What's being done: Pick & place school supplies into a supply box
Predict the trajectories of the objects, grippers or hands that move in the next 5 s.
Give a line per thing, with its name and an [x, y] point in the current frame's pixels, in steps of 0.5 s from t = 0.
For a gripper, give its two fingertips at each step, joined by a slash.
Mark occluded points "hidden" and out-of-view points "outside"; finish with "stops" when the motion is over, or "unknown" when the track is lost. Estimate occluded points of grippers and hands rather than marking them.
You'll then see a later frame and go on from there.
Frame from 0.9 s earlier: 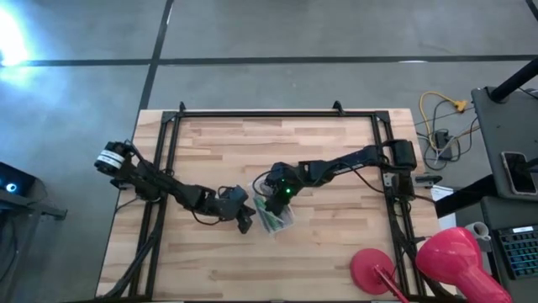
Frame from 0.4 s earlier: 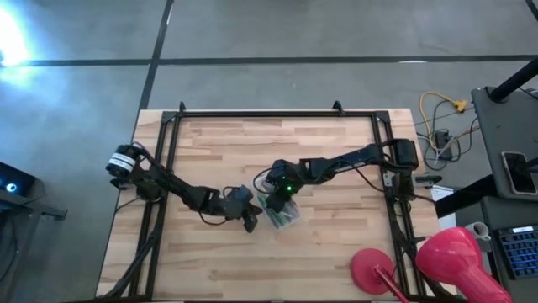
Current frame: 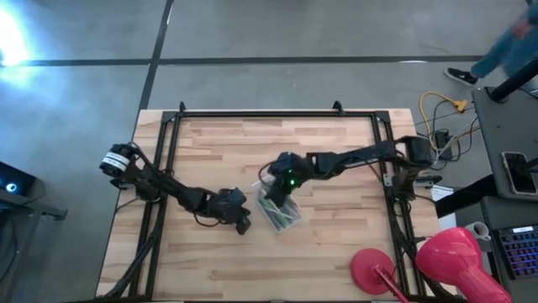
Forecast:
robot's left gripper: [252, 212]/[252, 212] [253, 201]/[253, 201] [234, 183]/[234, 183] [225, 182]/[225, 182] [217, 185]/[217, 185] [216, 183]/[216, 183] [210, 177]/[210, 177] [201, 154]/[201, 154] [208, 158]/[208, 158] [213, 171]/[213, 171] [213, 168]/[213, 168]
robot's right gripper: [265, 201]/[265, 201] [275, 178]/[275, 178] [320, 190]/[320, 190] [336, 190]/[336, 190] [345, 189]/[345, 189] [357, 180]/[357, 180] [356, 179]/[356, 179] [342, 182]/[342, 182] [341, 181]/[341, 181] [343, 187]/[343, 187] [342, 186]/[342, 186]

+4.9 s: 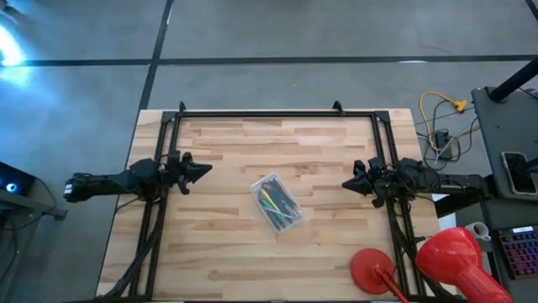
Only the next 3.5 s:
robot's left gripper: [213, 168]/[213, 168] [213, 168]/[213, 168] [216, 171]/[216, 171] [218, 175]/[218, 175] [219, 177]/[219, 177] stops

